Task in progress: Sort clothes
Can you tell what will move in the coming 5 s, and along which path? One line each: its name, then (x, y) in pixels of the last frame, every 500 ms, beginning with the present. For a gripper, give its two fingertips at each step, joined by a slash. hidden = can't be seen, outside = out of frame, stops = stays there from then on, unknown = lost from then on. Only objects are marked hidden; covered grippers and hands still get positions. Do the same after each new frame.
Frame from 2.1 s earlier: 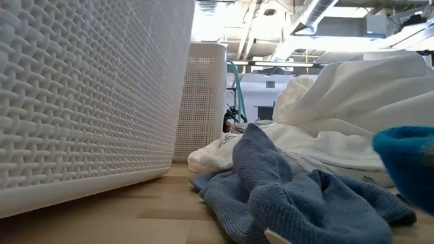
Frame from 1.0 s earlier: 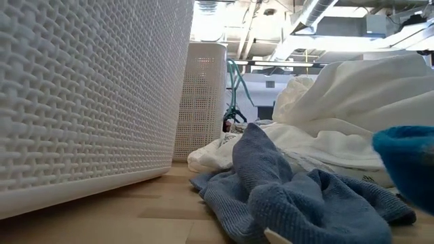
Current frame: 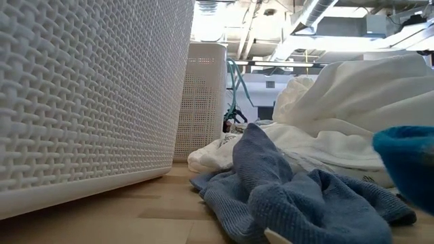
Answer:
white garment: (339, 127) (339, 127) (339, 127) (339, 127) (339, 127) (339, 127) (339, 127) (339, 127) (337, 131) (334, 136) (331, 142)
black robot gripper: outside outside outside outside outside outside (351, 18)/(373, 6) (357, 29)/(386, 14) (354, 57)/(384, 45) (345, 91)/(365, 87) (335, 125)/(347, 130)

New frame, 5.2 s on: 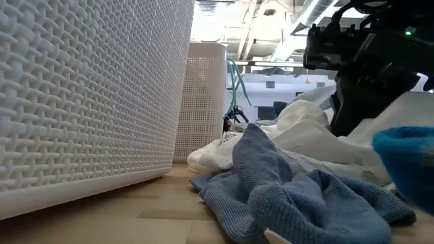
white garment: (330, 144) (335, 125) (333, 100) (326, 85) (318, 79) (315, 71) (318, 59) (316, 56) (312, 60) (266, 54) (221, 49)
black robot gripper: (331, 139)/(339, 146) (318, 100)/(322, 103) outside outside outside outside outside outside outside outside outside

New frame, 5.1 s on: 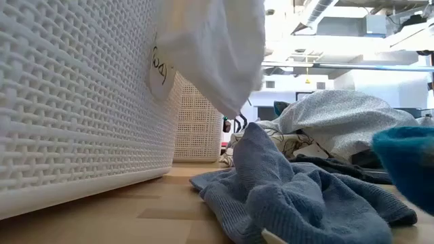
white garment: (212, 47) (213, 48) (214, 49) (224, 47) (226, 44) (219, 40) (212, 35) hidden hidden hidden hidden

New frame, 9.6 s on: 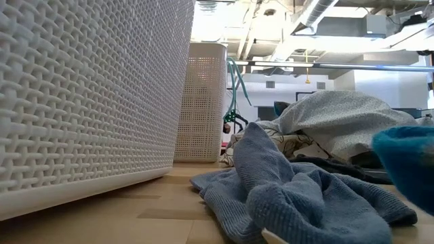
light blue patterned shirt: (347, 125) (347, 125) (347, 125) (347, 125) (347, 125) (347, 125) (347, 125) (347, 125) (346, 132) (345, 136) (338, 125)
cream garment with black lines: (273, 146) (273, 146) (273, 146) (273, 146) (273, 146) (273, 146) (273, 146) (273, 146) (273, 146) (271, 148) (257, 147)
black robot gripper: outside outside (334, 56)/(352, 54) (330, 109)/(348, 112) (290, 87)/(297, 89) outside (293, 10)/(297, 12) (342, 94)/(350, 96) (336, 116)/(341, 119) (327, 128)/(331, 131) (302, 91)/(305, 94)

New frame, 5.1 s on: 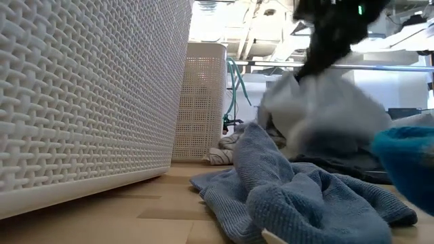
light blue patterned shirt: (336, 121) (329, 83) (322, 75) (327, 71) (333, 67) (329, 68) (329, 75) (312, 83) (292, 83) (279, 85) (271, 88)
blue ribbed socks: (298, 197) (275, 199) (189, 200) (189, 200) (189, 200) (189, 200) (189, 200) (182, 200) stops
cream garment with black lines: (252, 146) (248, 140) (259, 139) (263, 138) (267, 136) (266, 138) (266, 137) (248, 148) (245, 149) hidden hidden
black socks with tag: (338, 170) (332, 174) (323, 180) (323, 180) (323, 180) (323, 180) (323, 180) (315, 180) stops
black robot gripper: (295, 78)/(298, 81) outside outside outside outside outside outside outside outside (343, 58)/(353, 56) (319, 87)/(327, 90)

